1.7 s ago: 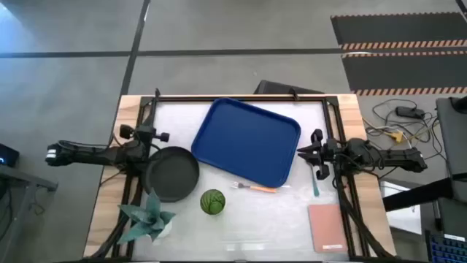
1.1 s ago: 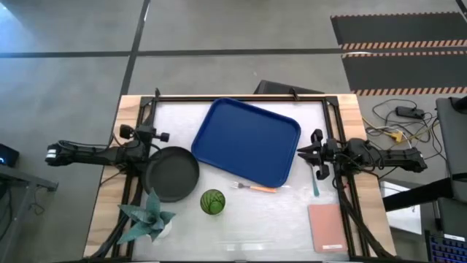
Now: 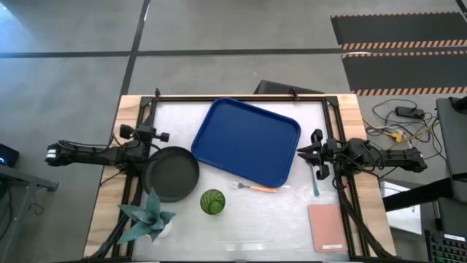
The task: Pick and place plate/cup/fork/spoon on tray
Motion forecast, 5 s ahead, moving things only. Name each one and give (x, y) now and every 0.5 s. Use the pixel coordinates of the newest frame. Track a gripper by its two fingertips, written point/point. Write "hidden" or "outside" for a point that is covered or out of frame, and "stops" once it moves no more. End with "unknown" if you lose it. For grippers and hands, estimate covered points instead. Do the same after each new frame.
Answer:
robot's left gripper: (150, 116)/(150, 116) (150, 116)/(150, 116) (150, 116)/(150, 116) (150, 116)/(150, 116) (150, 116)/(150, 116) (155, 116)/(155, 116) (177, 127)/(177, 127) (176, 126)/(176, 126) (189, 127)/(189, 127) (191, 130)/(191, 130) (183, 134)/(183, 134)

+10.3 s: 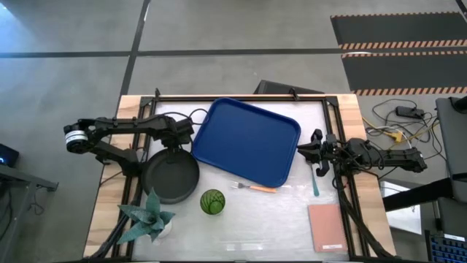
black round plate: (171, 176) (171, 176) (171, 176) (172, 176) (173, 176) (178, 172) (191, 158) (213, 133) (225, 127) (225, 132) (226, 134)
robot's left gripper: (173, 143)/(174, 148) (173, 142)/(174, 150) (173, 142)/(174, 150) (172, 145)/(172, 152) (173, 149)/(173, 150) (174, 143)/(174, 143) (175, 128)/(176, 128) (192, 111)/(192, 111) (200, 112)/(200, 112) (202, 115)/(202, 116) (202, 118)/(202, 118)

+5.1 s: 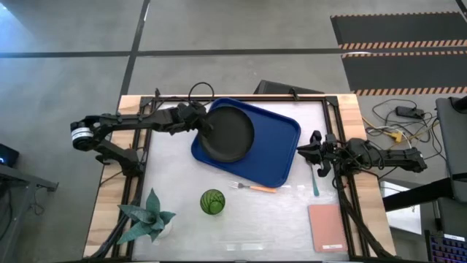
robot's left gripper: (203, 118)/(203, 118) (202, 119)/(202, 119) (200, 118)/(203, 120) (209, 122)/(211, 124) (211, 120)/(212, 122) (213, 126)/(214, 127) (214, 130)/(215, 131) (212, 131)/(213, 132) stops
robot's right gripper: (297, 152)/(297, 150) (297, 152)/(297, 150) (297, 152)/(297, 150) (299, 152)/(298, 150) (285, 148)/(286, 147) (254, 146)/(254, 146) (233, 134)/(233, 134) (231, 132)/(231, 132) (230, 124)/(230, 124) (232, 140)/(232, 140) (229, 180)/(229, 180)

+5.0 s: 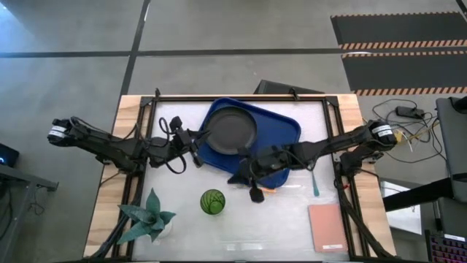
robot's right gripper: (229, 180)/(229, 180) (221, 198)/(221, 198) (221, 210)/(220, 208) (221, 214)/(217, 205) (223, 212)/(219, 204) (224, 211)/(221, 205) (223, 208)/(222, 206) (221, 207)/(220, 207) (221, 213)/(216, 204) (219, 210)/(217, 205) (218, 209)/(218, 209)

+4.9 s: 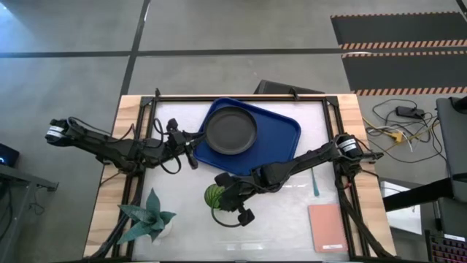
green translucent cup: (217, 197) (217, 195) (232, 175) (262, 141) (280, 123) stops
robot's right gripper: (218, 209)/(218, 209) (220, 207)/(220, 207) (234, 187)/(234, 187) (260, 145)/(260, 145) (277, 120)/(277, 120) (272, 121)/(272, 121) (269, 121)/(269, 120) (268, 120)/(271, 117) (272, 126)/(275, 122) (277, 162)/(279, 160) (298, 178)/(300, 177)

